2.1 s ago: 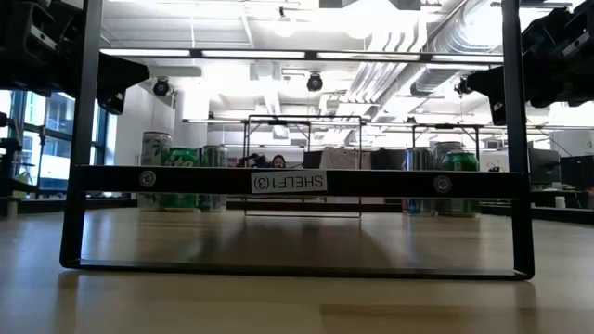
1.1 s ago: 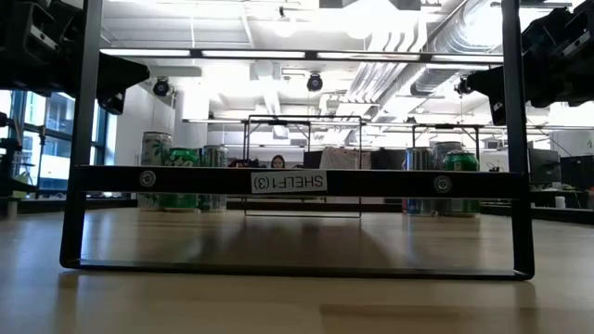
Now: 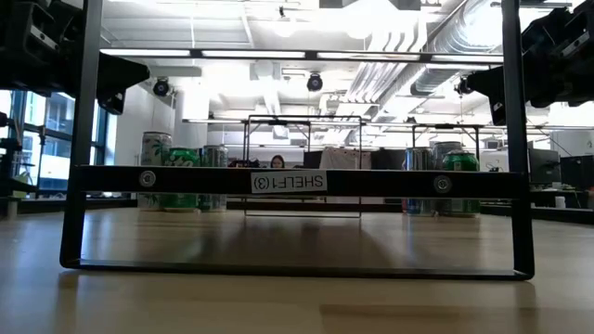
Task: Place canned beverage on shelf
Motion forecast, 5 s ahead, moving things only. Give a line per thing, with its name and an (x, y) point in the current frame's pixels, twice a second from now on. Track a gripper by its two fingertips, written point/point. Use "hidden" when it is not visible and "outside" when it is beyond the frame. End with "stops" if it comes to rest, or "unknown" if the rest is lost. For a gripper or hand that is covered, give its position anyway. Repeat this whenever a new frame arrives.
robot's left gripper: (147, 73)/(147, 73) (147, 73)/(147, 73) (147, 73)/(147, 73) (147, 73)/(147, 73) (147, 73)/(147, 73) (147, 73)/(147, 73) (147, 73)/(147, 73) (147, 73)/(147, 73) (148, 59)/(148, 59) outside outside

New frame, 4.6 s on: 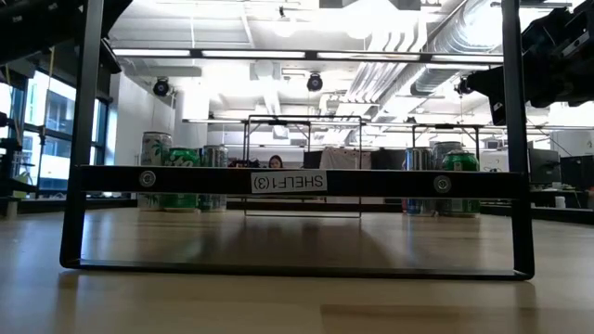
slim silver can with green leaf print: (155, 171) (155, 171) (155, 171) (155, 171) (155, 171) (155, 171) (155, 171) (154, 171) (150, 170) (155, 142) (183, 76)
robot's left gripper: outside outside outside (179, 36)/(201, 27) (166, 92)/(191, 91) (149, 119)/(174, 120) (139, 138)/(167, 137) (142, 143)/(170, 141) (145, 142)/(162, 142) (138, 118)/(153, 117) (150, 54)/(164, 47)

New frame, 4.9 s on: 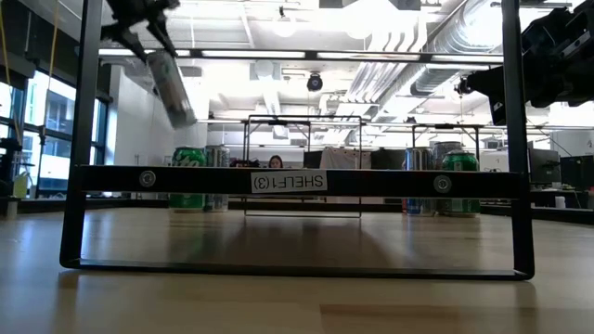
slim silver can with green leaf print: (172, 89) (227, 22) hidden (159, 170) (102, 195) (74, 197) stops
black metal shelf rack: (299, 153) (299, 153) (299, 153) (313, 153) (321, 153) stops
robot's left gripper: (151, 65)/(165, 59) (198, 8)/outside outside outside outside (210, 34)/(213, 18) (151, 110)/(146, 101) (126, 134)/(104, 125) (105, 170)/(63, 170) (97, 201)/(53, 205) (90, 207)/(60, 209)

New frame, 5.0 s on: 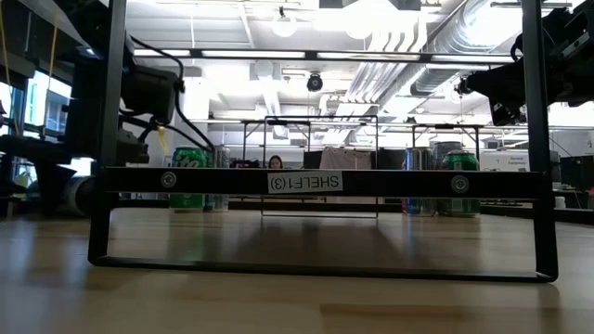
slim silver can with green leaf print: (74, 197) (102, 147) (172, 76) (228, 19) (230, 18) (232, 22) (248, 22) (262, 12) (269, 11) (277, 10) (313, 16)
robot's left gripper: (90, 207)/(60, 209) (125, 158)/(106, 156) (209, 20)/outside (237, 14)/outside (237, 17)/outside (239, 18)/outside (260, 13)/outside outside (277, 0)/outside (277, 0)/outside (251, 20)/outside
robot's right gripper: (466, 84)/(466, 84) (466, 83)/(466, 83) (466, 83)/(466, 83) (466, 84)/(466, 84) (463, 37)/(463, 37) outside outside/(356, 22) outside/(286, 30) outside/(257, 31) (249, 5)/(258, 28) (293, 11)/(299, 31)

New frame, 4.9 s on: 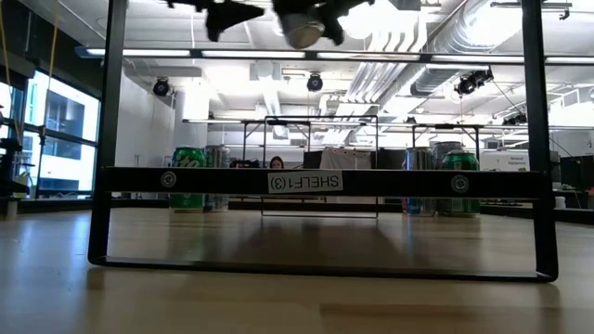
slim silver can with green leaf print: (296, 11) (381, 33) (351, 64) (321, 95) (291, 125) (289, 131) (289, 133) (290, 133) (292, 133) stops
robot's left gripper: (263, 12)/outside (234, 37)/(239, 12) (258, 32)/(265, 5) (258, 35)/(266, 7) (258, 36)/(266, 8) (258, 36)/(266, 8) (258, 36)/(266, 8) (258, 36)/(266, 8) (258, 36)/(266, 7) (244, 32)/(252, 5) (233, 29)/(241, 4)
robot's right gripper: (278, 11)/(285, 31) (368, 50)/(372, 73) (353, 100)/(364, 114) (303, 137)/(318, 147) (268, 150)/(287, 157) (269, 162)/(288, 167) (269, 163)/(288, 167) (270, 163)/(289, 168) (268, 169)/(292, 174) (279, 168)/(304, 170) (334, 159)/(346, 160)

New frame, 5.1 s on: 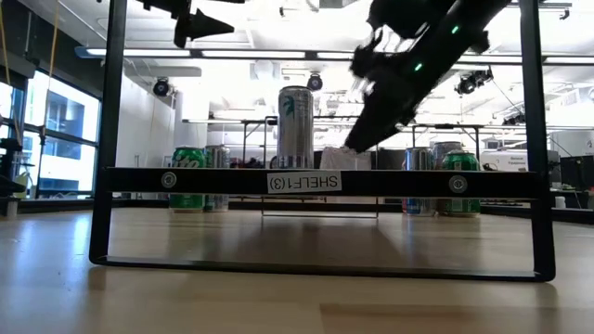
robot's left gripper: (233, 30)/(241, 6) (228, 34)/(235, 11) (217, 17)/(217, 15) (213, 22)/(213, 22) stops
robot's right gripper: (348, 145)/(356, 149) (401, 48)/(403, 93) outside/(386, 18) (333, 2)/(339, 45) (310, 129)/(311, 131) (306, 146)/(306, 146) (303, 140)/(303, 140) (299, 138)/(299, 138) (289, 128)/(289, 128) (318, 139)/(318, 139) (306, 129)/(306, 129)

